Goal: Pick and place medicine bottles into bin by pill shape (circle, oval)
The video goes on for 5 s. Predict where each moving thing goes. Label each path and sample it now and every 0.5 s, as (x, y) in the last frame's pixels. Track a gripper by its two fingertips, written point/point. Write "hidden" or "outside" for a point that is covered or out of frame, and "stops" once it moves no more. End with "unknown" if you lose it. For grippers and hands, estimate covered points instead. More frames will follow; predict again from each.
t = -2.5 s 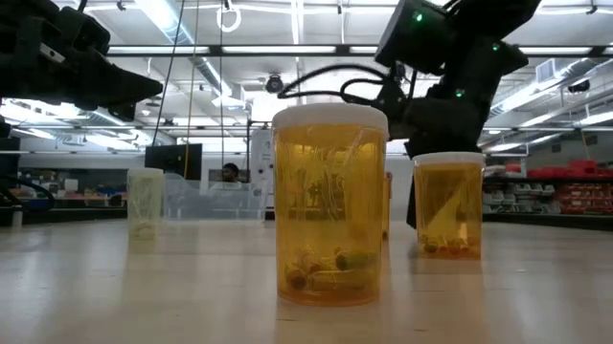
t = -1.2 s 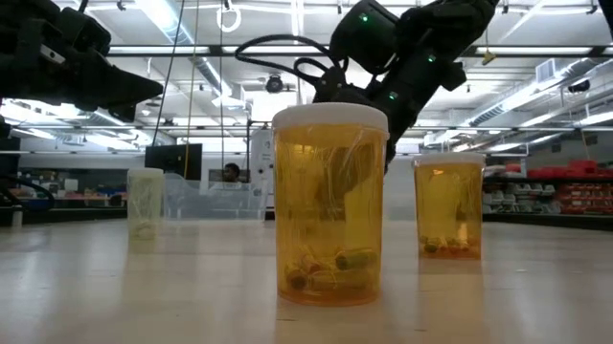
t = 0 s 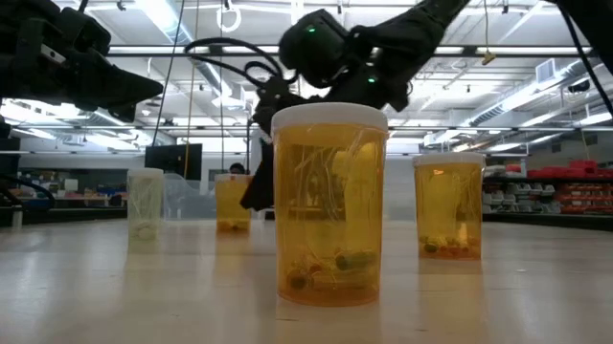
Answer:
amber pill bottle with white cap: (233, 204) (227, 204) (221, 204) stops
robot's left gripper: (162, 93)/(160, 91) (162, 93)/(160, 91) (162, 93)/(160, 91) (162, 92)/(160, 91) (164, 80)/(162, 78) (167, 43)/(166, 41) (201, 75)/(202, 71) (169, 125)/(169, 121) (164, 135)/(165, 129) (177, 129)/(178, 121) (178, 157)/(172, 154)
robot's right gripper: (244, 202)/(255, 205) (255, 164)/(264, 167) (316, 104)/(321, 107) (369, 63)/(370, 70) (383, 10)/(379, 20) outside outside outside outside (371, 1)/(370, 3) (375, 7)/(374, 9)

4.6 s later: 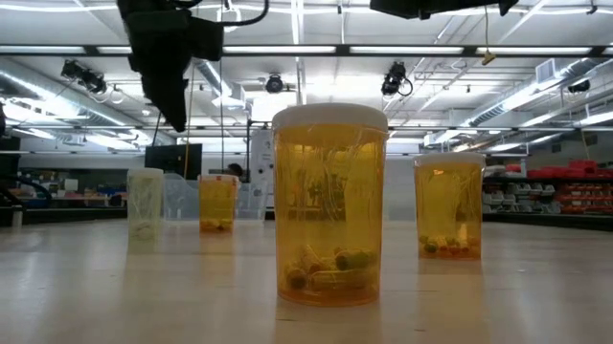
amber pill bottle with white cap: (218, 204) (218, 204) (218, 204) (218, 204) (218, 204) (218, 204) (218, 204) (218, 204) (221, 203) (236, 187) (254, 167)
robot's left gripper: (182, 131)/(182, 124) (185, 157)/(181, 153) (214, 160)/(212, 158) (212, 166)/(213, 163) (209, 170)/(214, 167) (213, 183)/(218, 182) (215, 190)/(220, 191) (214, 204)/(217, 208) (220, 205)/(221, 208) (240, 190)/(244, 188) (251, 172)/(255, 170)
robot's right gripper: (371, 4)/(370, 6) (379, 6)/(378, 8) (386, 12)/(384, 14) (388, 22)/(387, 24) (392, 19)/(389, 21) stops

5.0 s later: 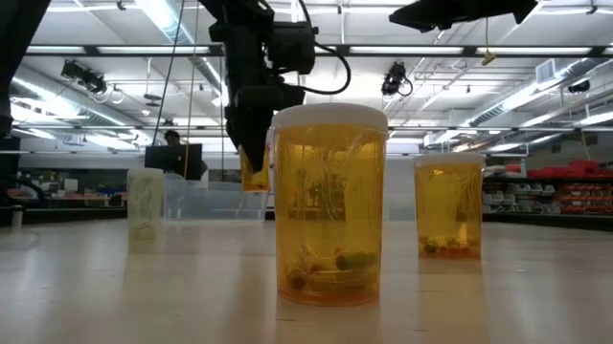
amber pill bottle with white cap: (254, 167) (246, 166) (239, 164) (231, 162) (231, 179) (232, 195) (231, 202) stops
robot's left gripper: (251, 172)/(255, 170) (231, 173)/(236, 172) (223, 160)/(230, 160) (225, 162)/(235, 162) (225, 181)/(235, 182) (226, 201)/(235, 204) (225, 200)/(234, 204) (224, 193)/(235, 197) (229, 175)/(241, 179) (240, 153)/(248, 152) (247, 131)/(252, 126)

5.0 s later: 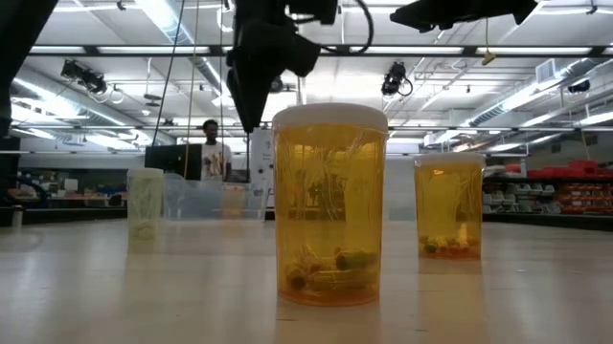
robot's left gripper: (247, 131)/(252, 126) (279, 126)/(290, 115) (312, 153)/(326, 137) (270, 100)/(287, 45) (19, 25)/outside outside outside outside outside outside outside
robot's right gripper: (395, 13)/(390, 17) (395, 12)/(390, 16) (402, 8)/(397, 12) (400, 10)/(394, 15) outside/(392, 3) outside stops

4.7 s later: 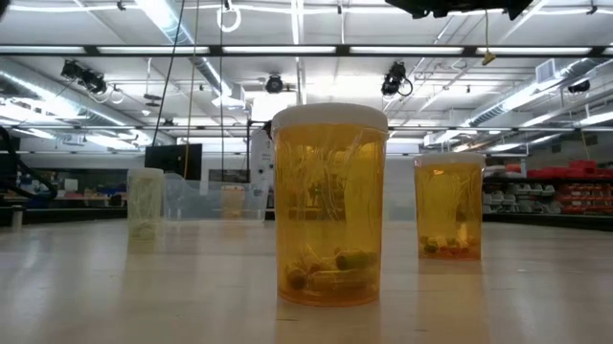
amber pill bottle with white cap: hidden hidden (29, 101) (125, 90) (177, 111) (213, 132) (219, 147) (208, 162) (185, 189) (186, 196) (184, 199)
robot's left gripper: outside outside outside (123, 128)/(131, 117) (177, 134)/(181, 129) (215, 148)/(218, 149) (213, 157)/(219, 159) (202, 172)/(210, 174) (177, 195)/(184, 199) (181, 197)/(189, 202) (179, 193)/(185, 199)

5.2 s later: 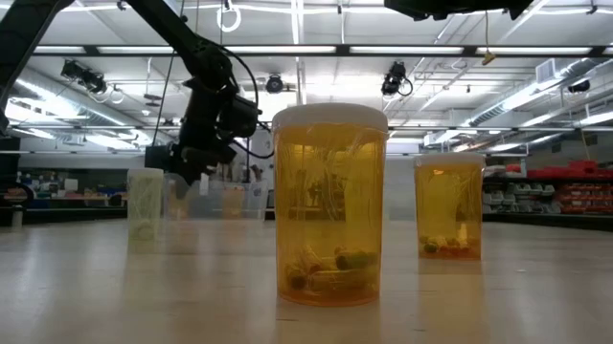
amber pill bottle with white cap: (182, 200) (188, 182) (191, 189) (194, 196) stops
robot's left gripper: (173, 191)/(177, 197) (183, 175)/(188, 179) (190, 183)/(196, 187) (192, 183)/(199, 187) (213, 154)/(223, 154) (232, 139)/(241, 129) (206, 143)/(214, 133) (187, 143)/(196, 130) (187, 152)/(195, 147) (149, 205)/(149, 209) (134, 233)/(135, 239)

